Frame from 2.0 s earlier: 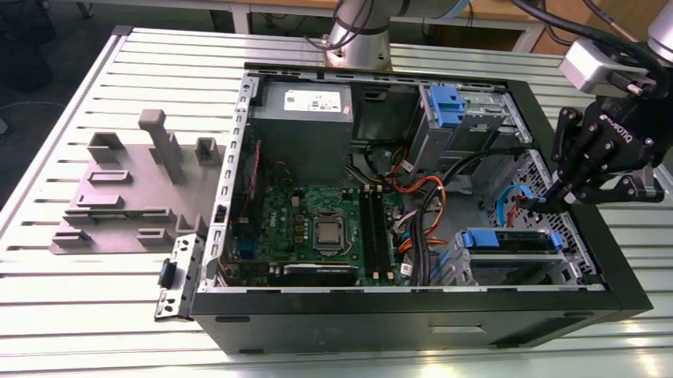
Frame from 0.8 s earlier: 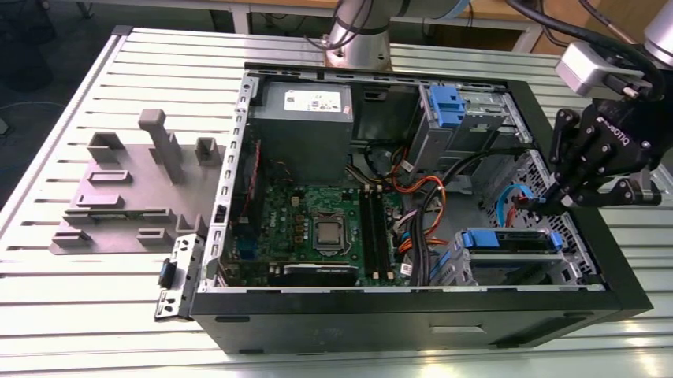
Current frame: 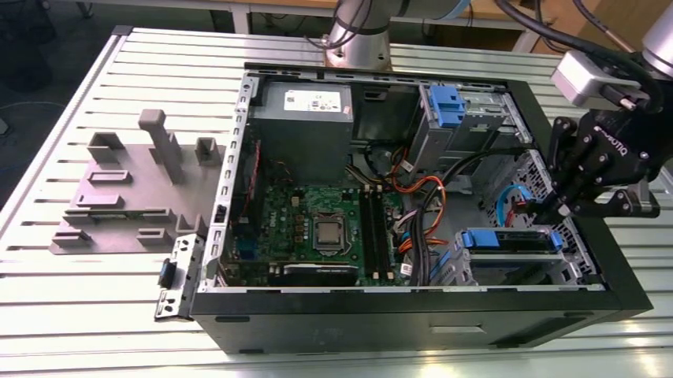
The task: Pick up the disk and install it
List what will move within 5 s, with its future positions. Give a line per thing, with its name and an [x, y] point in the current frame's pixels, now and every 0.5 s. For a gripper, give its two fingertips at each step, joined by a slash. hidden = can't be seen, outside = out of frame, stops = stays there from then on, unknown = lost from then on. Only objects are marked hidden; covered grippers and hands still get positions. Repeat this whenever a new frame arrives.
gripper: [546, 215]/[549, 220] [539, 218]/[542, 223] [536, 222]/[538, 226] [536, 225]/[538, 230] stops

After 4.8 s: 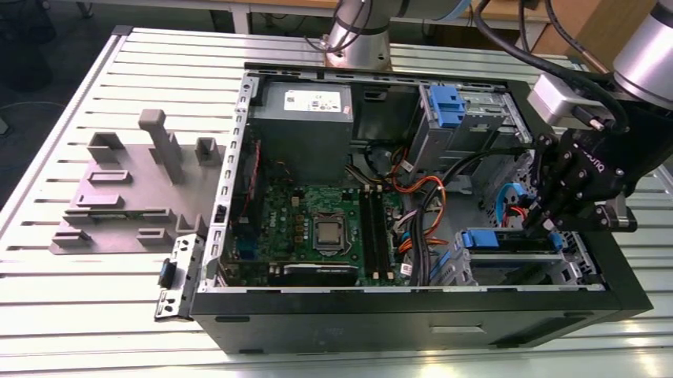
gripper: [533, 229]/[536, 234] [533, 229]/[536, 234] [532, 226]/[538, 236] [538, 220]/[544, 231] [540, 218]/[546, 229] [542, 221]/[544, 226] [543, 223]/[543, 223] [543, 223]/[544, 223] [541, 223]/[542, 223] [542, 222]/[542, 222] [546, 217]/[547, 217]

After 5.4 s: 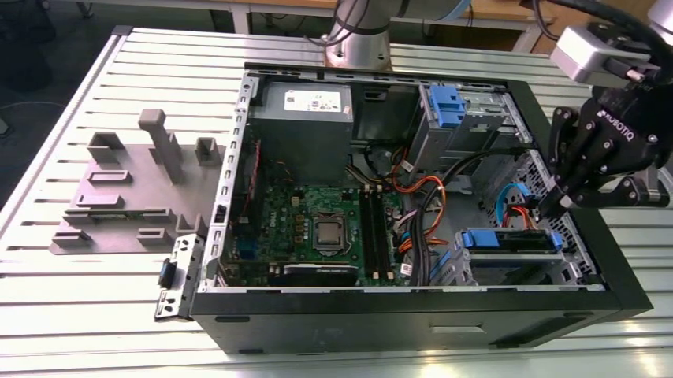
gripper: [550, 212]/[550, 212] [549, 206]/[550, 207] [547, 201]/[547, 201] [544, 197]/[545, 197] [541, 195]/[541, 196] [539, 196]/[539, 197] [535, 192]/[542, 201] [535, 191]/[541, 201] [533, 194]/[539, 203] [531, 196]/[537, 206] [531, 200]/[534, 204]

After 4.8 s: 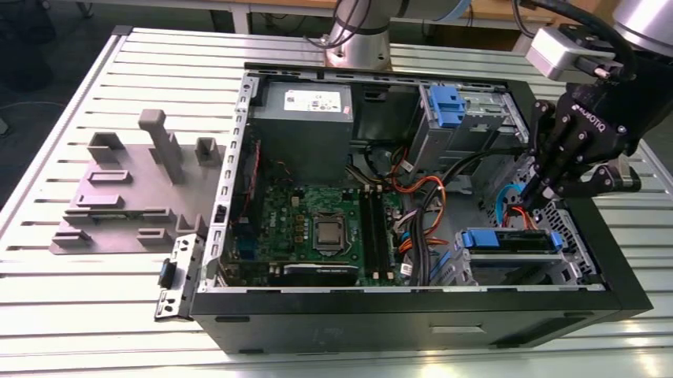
gripper: [531, 199]/[535, 206] [531, 200]/[534, 205] [528, 203]/[530, 207] [523, 205]/[526, 209] [524, 205]/[527, 209] [524, 205]/[526, 209] [524, 205]/[526, 209] [523, 206]/[526, 210] [523, 209]/[526, 214] stops

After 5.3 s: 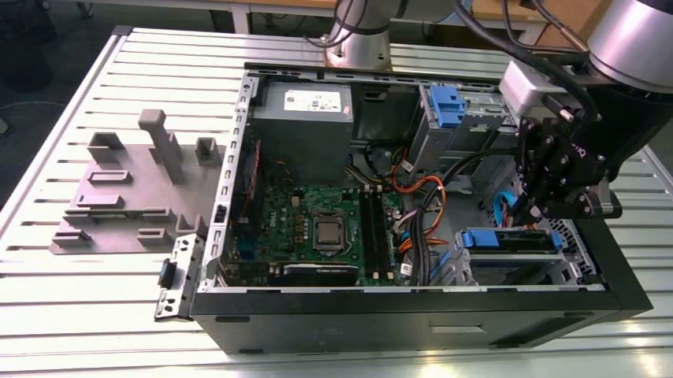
gripper: [522, 216]/[524, 220] [523, 220]/[525, 224] [522, 222]/[525, 227] [522, 224]/[524, 228] [521, 225]/[524, 230] stops

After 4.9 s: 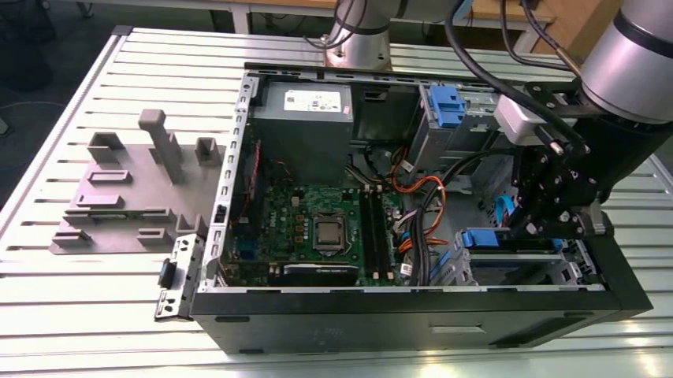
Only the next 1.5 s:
gripper: [518, 228]/[521, 233] [524, 218]/[530, 229] [527, 215]/[532, 226] [530, 220]/[530, 220]

